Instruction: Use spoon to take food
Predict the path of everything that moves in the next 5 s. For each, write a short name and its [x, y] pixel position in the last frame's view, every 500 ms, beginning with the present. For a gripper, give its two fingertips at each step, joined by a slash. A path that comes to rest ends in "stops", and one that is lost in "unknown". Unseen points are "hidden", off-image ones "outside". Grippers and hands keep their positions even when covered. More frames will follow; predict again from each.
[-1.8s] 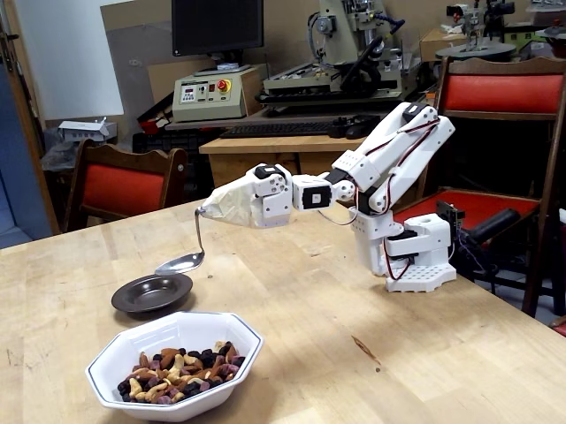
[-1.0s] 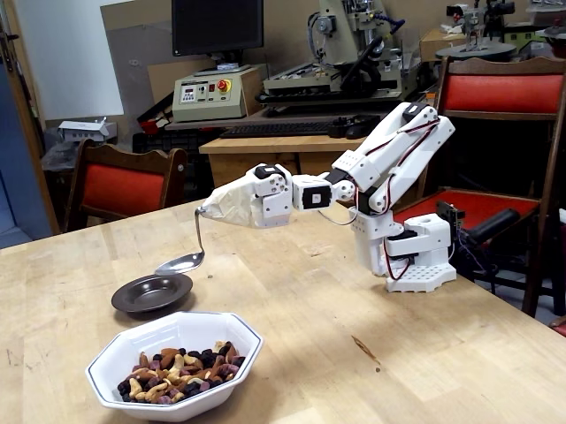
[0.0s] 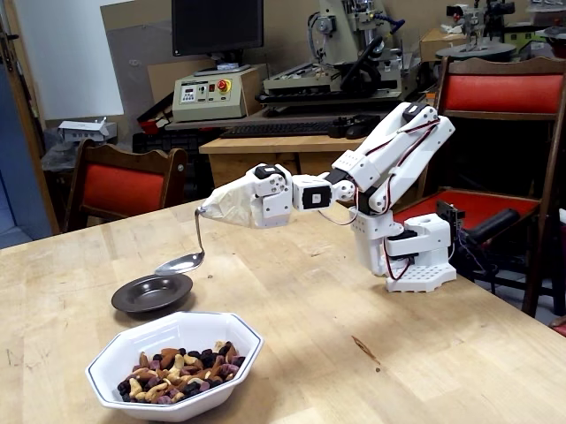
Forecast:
bent metal spoon: [187, 254] [189, 256] [189, 257] [192, 269] [191, 282] [175, 268] [166, 257] [167, 260] [179, 284] [186, 303] [190, 305]
gripper: [201, 203]/[201, 203] [201, 203]/[201, 203] [201, 203]/[201, 203] [201, 203]/[201, 203] [189, 229]/[189, 229] [185, 224]/[185, 224] [175, 203]/[175, 203] [185, 211]/[185, 211] [194, 246]/[194, 246] [194, 255]/[194, 255] [195, 255]/[195, 255]

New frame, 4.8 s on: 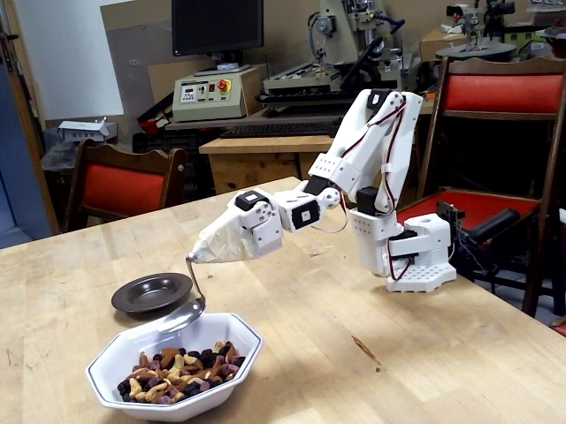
bent metal spoon: [187, 304] [194, 307] [201, 310] [199, 310] [199, 312] [211, 327] [215, 333] [213, 333] [204, 340] [188, 346] [165, 348]
pale cashew: [178, 362] [178, 362] [178, 362] [178, 362] [178, 362] [179, 362] [180, 361] [180, 361] [174, 362] [165, 362] [153, 362]
brown almond: [167, 360] [167, 360] [167, 360] [167, 360] [167, 360] [168, 360] [169, 360] [169, 360] [164, 363] [155, 367] [142, 370]
light brown almond: [189, 368] [189, 368] [189, 368] [189, 368] [189, 368] [191, 368] [191, 368] [191, 368] [186, 368] [176, 367] [161, 366]
gripper: [195, 255]/[195, 255] [195, 255]/[195, 255] [217, 256]/[217, 256] [207, 250]/[207, 250] [204, 256]/[204, 256] [210, 273]/[210, 273] [212, 290]/[212, 290] [210, 288]/[210, 288] [212, 295]/[212, 295] [181, 315]/[181, 315] [162, 309]/[162, 309]

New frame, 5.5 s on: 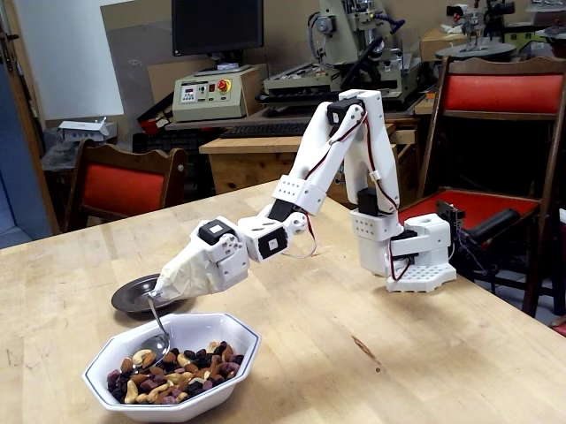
bent metal spoon: [152, 342] [152, 342] [145, 336] [133, 322] [128, 310] [128, 299] [137, 269] [135, 257] [134, 247] [135, 236] [141, 226]
pale cashew: [141, 356] [141, 356] [135, 348] [122, 332] [117, 320] [119, 309] [129, 280] [128, 266] [127, 256] [128, 244] [133, 233]
brown almond: [126, 365] [126, 365] [120, 357] [106, 340] [101, 327] [103, 316] [114, 285] [113, 271] [112, 260] [114, 248] [120, 236]
light brown almond: [149, 360] [149, 360] [142, 352] [129, 336] [124, 323] [126, 313] [134, 283] [132, 269] [131, 259] [131, 248] [136, 236]
gripper: [155, 292]/[155, 292] [155, 292]/[155, 292] [155, 292]/[155, 292] [148, 264]/[148, 264] [146, 251]/[146, 251] [149, 242]/[149, 242] [157, 215]/[157, 215] [150, 208]/[150, 208] [146, 201]/[146, 201] [145, 192]/[145, 192] [149, 181]/[149, 181]

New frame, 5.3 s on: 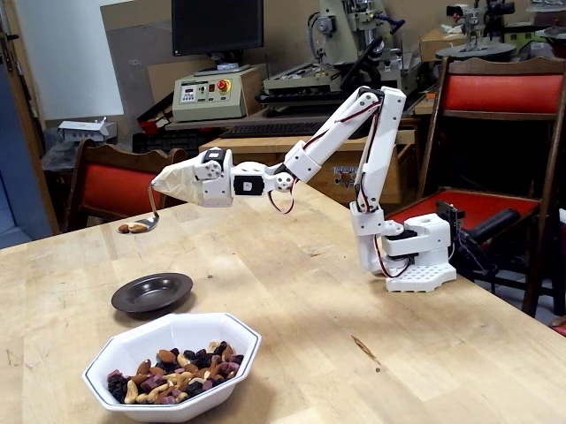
bent metal spoon: [144, 219] [162, 242] [154, 225] [176, 249] [177, 250] [173, 249] [170, 258] [177, 277] [177, 280] [160, 264] [152, 257]
pale cashew: [136, 226] [156, 250] [146, 233] [169, 258] [170, 259] [166, 258] [163, 266] [169, 285] [169, 287] [151, 273] [143, 266]
brown almond: [124, 229] [143, 254] [134, 236] [157, 262] [159, 264] [154, 262] [151, 270] [158, 290] [158, 292] [139, 276] [131, 269]
light brown almond: [139, 229] [157, 253] [148, 237] [171, 261] [173, 263] [169, 261] [165, 269] [172, 288] [172, 290] [154, 276] [146, 269]
gripper: [151, 179]/[151, 179] [163, 202]/[163, 202] [161, 187]/[161, 187] [177, 211]/[177, 211] [179, 213]/[179, 213] [179, 213]/[179, 213] [170, 215]/[170, 215] [175, 242]/[175, 242] [175, 242]/[175, 242] [162, 228]/[162, 228] [155, 220]/[155, 220]

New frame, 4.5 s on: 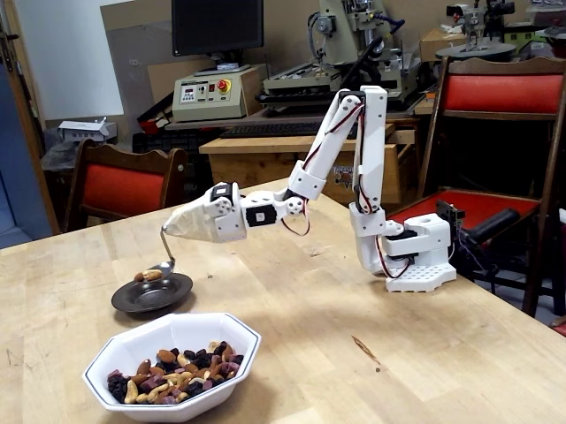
bent metal spoon: [160, 264] [152, 257] [152, 257] [154, 254] [155, 251] [156, 248] [156, 242] [156, 236] stops
pale cashew: [151, 273] [143, 266] [143, 266] [145, 263] [146, 260] [147, 257] [147, 251] [149, 244] [148, 289] [147, 299] [147, 299]
brown almond: [139, 276] [131, 269] [131, 269] [132, 266] [134, 264] [135, 260] [135, 254] [153, 293] [161, 297] stops
light brown almond: [154, 276] [146, 269] [146, 269] [147, 265] [148, 263] [149, 260] [150, 254] [152, 247] [189, 285] [246, 291] [258, 290]
gripper: [162, 228]/[162, 228] [155, 220]/[155, 220] [155, 220]/[155, 220] [156, 216]/[156, 216] stops

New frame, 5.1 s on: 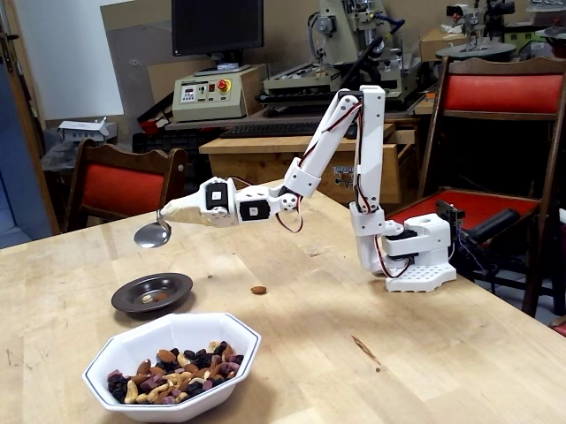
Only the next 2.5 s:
bent metal spoon: [156, 231] [155, 240] [154, 248] [154, 257] [153, 256] [144, 242]
gripper: [157, 212]/[157, 212] [157, 213]/[157, 213] [157, 214]/[157, 214] [157, 215]/[157, 215] [156, 214]/[156, 214] [144, 198]/[144, 198]

